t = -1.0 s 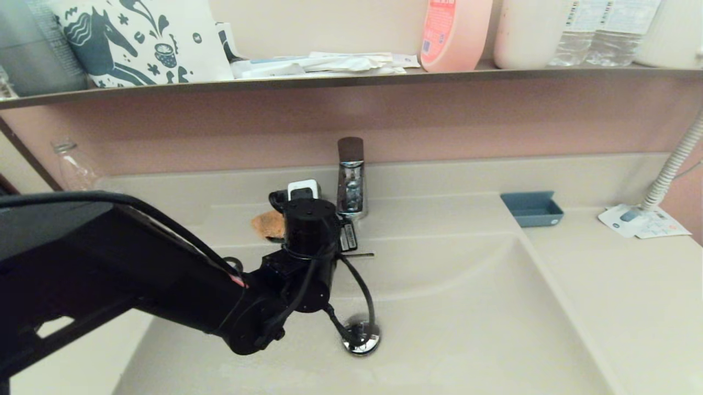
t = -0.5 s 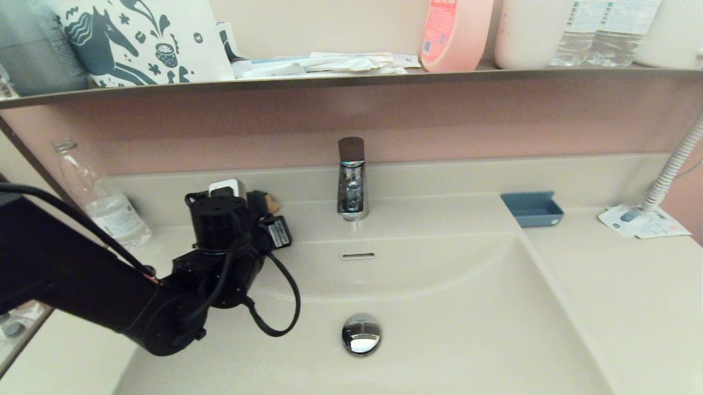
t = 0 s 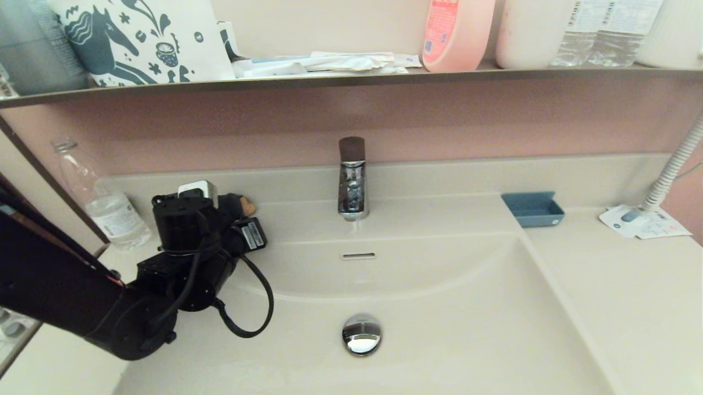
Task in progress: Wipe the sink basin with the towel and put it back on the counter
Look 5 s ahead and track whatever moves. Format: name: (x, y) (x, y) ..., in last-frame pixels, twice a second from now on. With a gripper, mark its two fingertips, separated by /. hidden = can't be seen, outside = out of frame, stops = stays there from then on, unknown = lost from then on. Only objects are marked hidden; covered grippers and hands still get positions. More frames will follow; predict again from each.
orange and dark gray towel: (220, 218) (260, 228) (255, 237) (247, 246) (206, 266) (92, 317) (23, 369) (18, 388) (40, 393) (60, 393) (60, 393)
robot's left gripper: (246, 227)/(248, 227) (306, 222)/(308, 222) (338, 219)/(340, 219) (292, 234)/(294, 234) (172, 252)/(175, 252) outside outside outside outside outside (62, 295)/(64, 295)

